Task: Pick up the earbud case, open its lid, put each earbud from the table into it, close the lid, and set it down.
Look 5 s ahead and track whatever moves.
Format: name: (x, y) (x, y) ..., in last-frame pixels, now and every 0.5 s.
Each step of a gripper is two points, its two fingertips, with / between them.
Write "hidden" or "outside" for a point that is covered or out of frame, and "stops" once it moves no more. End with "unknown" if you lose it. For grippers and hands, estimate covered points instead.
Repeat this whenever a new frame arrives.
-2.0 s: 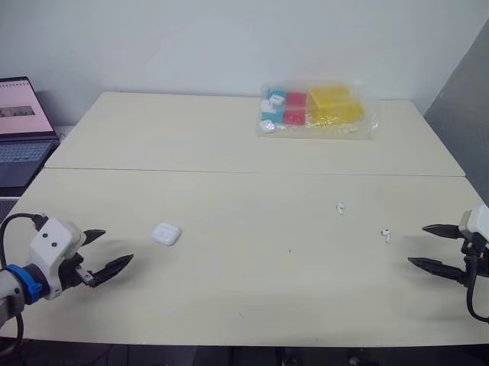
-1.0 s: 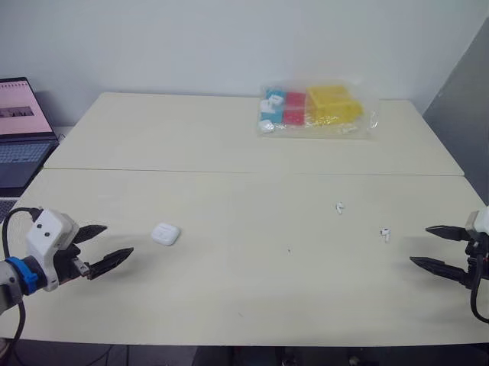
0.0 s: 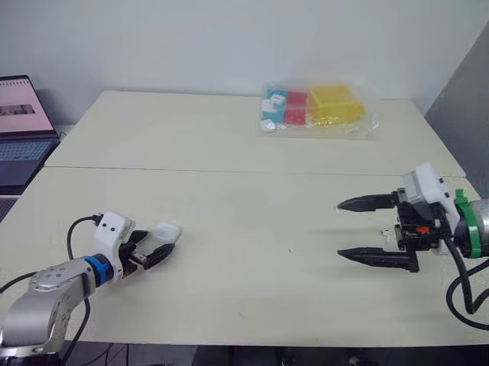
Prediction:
white earbud case: (166, 234) (165, 233) (177, 231) (240, 230) (280, 227) (284, 225) (288, 225) (297, 224) (305, 224) (302, 226) (298, 227)
left gripper: (149, 232)/(175, 244) (153, 229)/(175, 240) (169, 226)/(187, 238) (237, 218)/(246, 242) (280, 211)/(283, 243) (284, 208)/(286, 242) (280, 210)/(282, 243) (267, 212)/(271, 246) (254, 213)/(260, 249) (266, 213)/(272, 249) (277, 213)/(285, 249)
right gripper: (337, 206)/(337, 252) (324, 211)/(327, 258) (313, 217)/(316, 262) (313, 223)/(305, 256) (305, 228)/(290, 249) (290, 228)/(275, 243) (291, 226)/(279, 240) (302, 223)/(292, 238) (312, 220)/(305, 236) (307, 220)/(302, 237) (302, 221)/(299, 237)

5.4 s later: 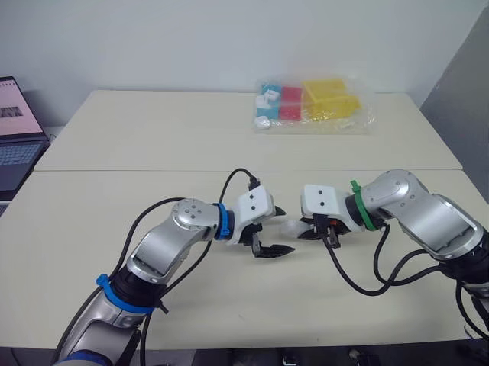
white earbud case: (296, 229) (292, 229) (289, 230) (288, 225) (290, 219) (291, 225) (289, 229) (286, 226) (288, 228) stops
white earbud: (385, 231) (385, 231) (385, 231) (385, 231) (385, 231) (385, 231) (385, 231) (385, 231) hidden hidden (362, 263)
left gripper: (287, 213)/(295, 249) (284, 218)/(292, 244) (282, 222)/(289, 240) (281, 221)/(288, 233) (283, 216)/(290, 228) (283, 223)/(291, 235) (281, 229)/(288, 241) (278, 228)/(286, 239) (279, 230)/(287, 241) stops
right gripper: (299, 221)/(297, 237) (305, 218)/(306, 240) (311, 215)/(314, 244) (309, 203)/(311, 238) (297, 189)/(296, 227) (294, 188)/(292, 224) (333, 188)/(322, 219) (388, 200)/(368, 220) (385, 211)/(370, 223) (382, 222)/(372, 227) (365, 246)/(361, 252)

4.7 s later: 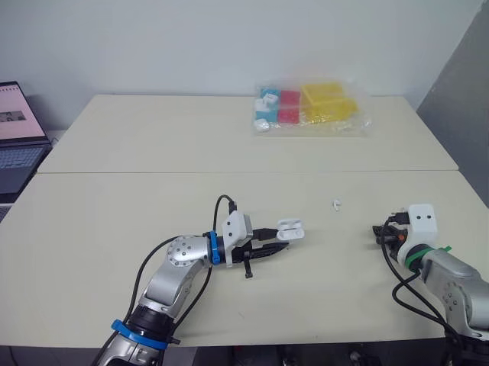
white earbud case: (290, 230) (285, 232) (283, 232) (284, 232) (287, 230) (288, 230) (289, 231) (289, 222) (290, 202) (290, 193) (290, 192)
white earbud: hidden (362, 263) (384, 259) (389, 259) (389, 259) (389, 259) (386, 257) (356, 230) (314, 186) (300, 178) (298, 186)
left gripper: (281, 232)/(290, 244) (277, 232)/(284, 244) (274, 233)/(282, 244) (276, 233)/(283, 245) (278, 231)/(286, 243) (279, 230)/(287, 242) (280, 232)/(288, 243) (280, 223)/(289, 233) (281, 206)/(292, 214) (282, 197)/(294, 206) (282, 197)/(294, 205)
right gripper: (380, 226)/(373, 229) (355, 259)/(354, 268) (378, 255)/(381, 265) (374, 241)/(381, 268) (383, 244)/(387, 271) (381, 245)/(384, 267) (380, 247)/(382, 261) (352, 224)/(352, 235) (313, 179)/(308, 189) (300, 169)/(292, 179) (298, 178)/(291, 188)

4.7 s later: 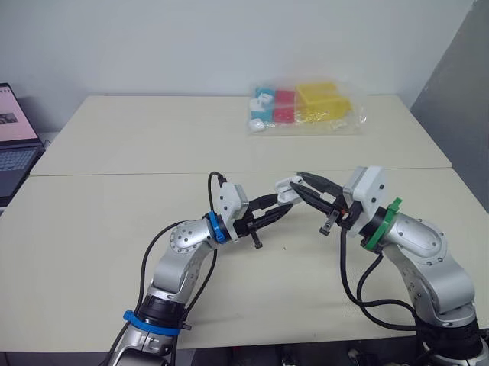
white earbud case: (290, 191) (291, 193) (293, 195) (293, 193) (285, 191) (278, 188) (275, 189) (274, 192) (274, 196) stops
white earbud: (296, 181) (300, 189) (300, 191) (301, 193) (293, 190) (286, 188) (282, 188) (281, 192) (281, 196) (280, 198) (280, 200)
white earbud: hidden (335, 204) (335, 204) (335, 204) (335, 204) (335, 204) hidden hidden (353, 244) (373, 259) (374, 259)
left gripper: (281, 196)/(293, 204) (283, 197)/(294, 206) (284, 199)/(295, 208) (284, 197)/(296, 205) (277, 194)/(288, 203) (270, 192)/(280, 201) (267, 193)/(277, 201) (267, 196)/(277, 204) (266, 199)/(276, 208) (265, 202)/(275, 211) (265, 203)/(275, 212)
right gripper: (296, 173)/(290, 183) (300, 181)/(293, 192) (300, 185)/(293, 194) (309, 180)/(290, 211) (319, 185)/(304, 208) (330, 190)/(317, 204) (334, 196)/(324, 205) (335, 213)/(330, 219) (349, 240)/(348, 249) (364, 248)/(368, 266) (365, 239)/(369, 270)

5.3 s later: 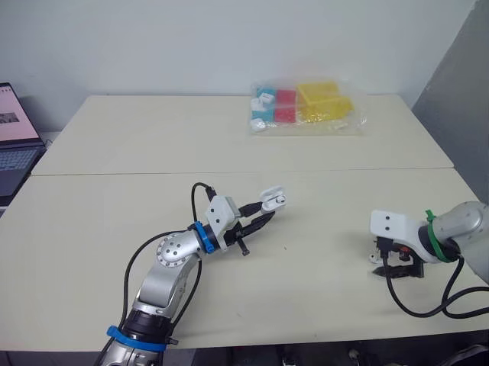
white earbud case: (273, 200) (277, 201) (280, 204) (278, 199) (281, 193) (281, 189) (281, 185) (281, 185) (281, 185) (283, 185) (288, 189)
white earbud: (280, 200) (284, 201) (287, 203) (286, 198) (288, 193) hidden hidden hidden (289, 185) (290, 184) (296, 188)
white earbud: (374, 259) (374, 259) (371, 257) (362, 233) (302, 182) (282, 175) (276, 181) (276, 183) (278, 188) (280, 187) (285, 191)
left gripper: (265, 204)/(275, 212) (268, 204)/(279, 213) (272, 207)/(282, 215) (271, 203)/(281, 211) (273, 197)/(284, 204) (273, 192)/(284, 200) (273, 189)/(284, 197) (273, 188)/(283, 197) (274, 188)/(283, 197) (274, 188)/(285, 196) (279, 192)/(290, 201)
right gripper: (374, 242)/(372, 272) (369, 244)/(371, 271) (367, 250)/(370, 260) (358, 228)/(358, 237) (300, 176)/(295, 186) (282, 169)/(275, 178) (277, 175)/(269, 183) (277, 177)/(269, 185) (285, 171)/(258, 195) (290, 169)/(262, 199) (322, 116)/(307, 133)

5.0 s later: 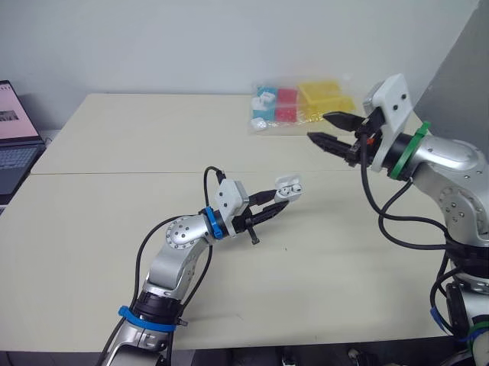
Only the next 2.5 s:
white earbud case: (288, 189) (290, 192) (289, 199) (286, 209) (281, 222) (274, 225)
left gripper: (279, 192)/(290, 201) (280, 195)/(290, 204) (280, 198)/(290, 207) (279, 207)/(287, 215) (277, 221)/(283, 227) (241, 230)/(255, 248)
right gripper: (322, 116)/(307, 133) (289, 168)/(287, 172) (290, 182)/(289, 187) (300, 199)/(298, 203) (312, 221)/(311, 225) (315, 224)/(315, 230)

